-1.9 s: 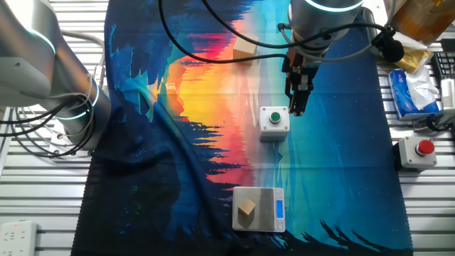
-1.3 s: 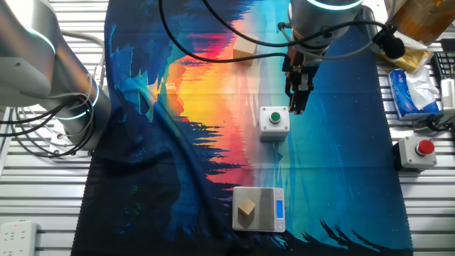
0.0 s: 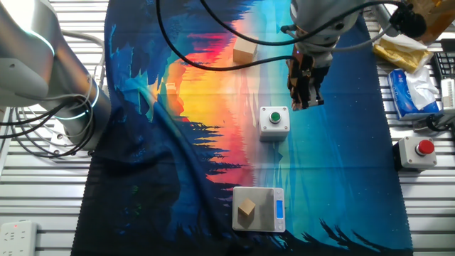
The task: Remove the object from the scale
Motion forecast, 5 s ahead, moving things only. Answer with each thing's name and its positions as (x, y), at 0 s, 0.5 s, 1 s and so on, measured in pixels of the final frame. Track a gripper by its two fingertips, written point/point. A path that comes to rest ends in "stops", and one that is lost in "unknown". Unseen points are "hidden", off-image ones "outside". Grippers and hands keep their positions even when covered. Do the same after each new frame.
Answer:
gripper: (296, 107)/(296, 107) (296, 108)/(296, 108) (292, 136)/(292, 136) (305, 179)/(305, 179) (305, 199)/(305, 199) (279, 199)/(279, 199) (270, 195)/(271, 200) (263, 189)/(271, 203) (248, 188)/(259, 201) (245, 195)/(256, 208) (258, 198)/(269, 211)

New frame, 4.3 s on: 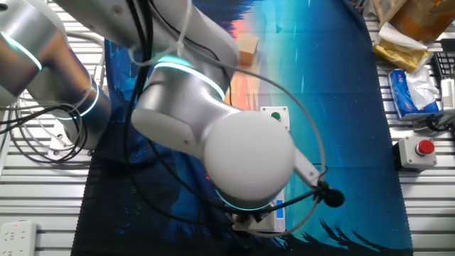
gripper: (241, 195)/(252, 208) (257, 199)/(267, 212) (258, 197)/(269, 210) (247, 190)/(262, 210) (248, 191)/(263, 211) (248, 191)/(263, 211) (248, 190)/(263, 211) (248, 189)/(263, 209) (248, 192)/(264, 210) (250, 192)/(265, 211) (251, 194)/(268, 213)

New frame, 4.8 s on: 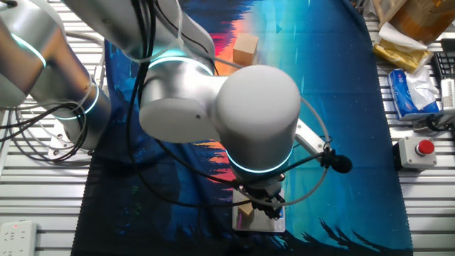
small wooden cube: (247, 208) (247, 208) (247, 208) (247, 208) (246, 208) (246, 208) (258, 212) (279, 202) (291, 184) (303, 166) (308, 163)
gripper: (252, 193)/(268, 211) (252, 195)/(269, 213) (252, 196)/(269, 214) (246, 195)/(262, 213) (246, 196)/(261, 212) (249, 200)/(257, 209) (259, 199)/(266, 208) (282, 194)/(288, 204) (297, 181)/(303, 191) (308, 159)/(312, 169) (313, 147)/(316, 157)

